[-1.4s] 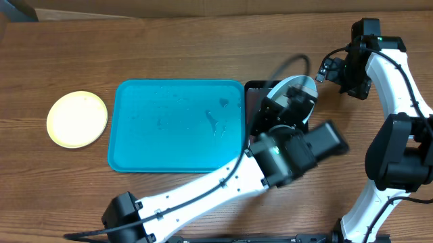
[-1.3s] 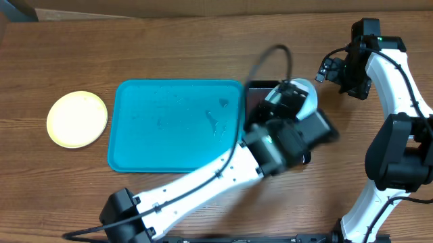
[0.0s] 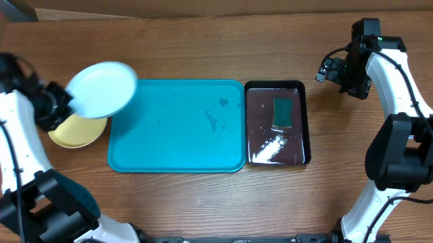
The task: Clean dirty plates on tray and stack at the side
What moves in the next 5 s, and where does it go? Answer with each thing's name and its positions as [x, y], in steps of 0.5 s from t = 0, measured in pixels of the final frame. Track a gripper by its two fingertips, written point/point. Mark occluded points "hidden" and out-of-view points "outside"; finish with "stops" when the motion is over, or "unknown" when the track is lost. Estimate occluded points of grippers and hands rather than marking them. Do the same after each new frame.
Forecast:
pale blue plate: [101, 90] [92, 101] [83, 112] [77, 119] stops
robot's left gripper: [73, 112]/[73, 111] [39, 142]/[39, 142] [50, 141]/[56, 129] [84, 118]/[105, 102] [116, 105]/[143, 94] stops
robot's right gripper: [319, 81]/[349, 93] [319, 81]/[349, 93] [319, 81]/[349, 93] [319, 81]/[349, 93] [319, 81]/[349, 93] [319, 81]/[349, 93] [319, 81]/[349, 93] [319, 62]/[352, 73] [336, 69]/[382, 70] [384, 126]/outside [342, 135]/[388, 125]

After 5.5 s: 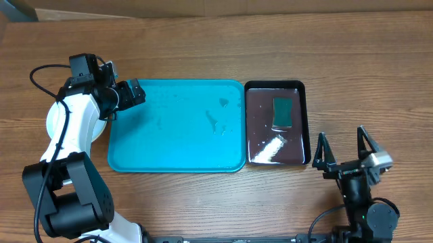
robot's left gripper: [116, 105]/[144, 94] [116, 105]/[144, 94] [116, 105]/[144, 94] [116, 105]/[144, 94] [124, 81]/[157, 76] [107, 107]/[148, 107] [110, 139]/[153, 144] [99, 131]/[143, 137] [117, 139]/[150, 135] [120, 144]/[155, 141] [120, 144]/[155, 141]
robot's right gripper: [323, 133]/[360, 127] [315, 139]/[351, 134] stops

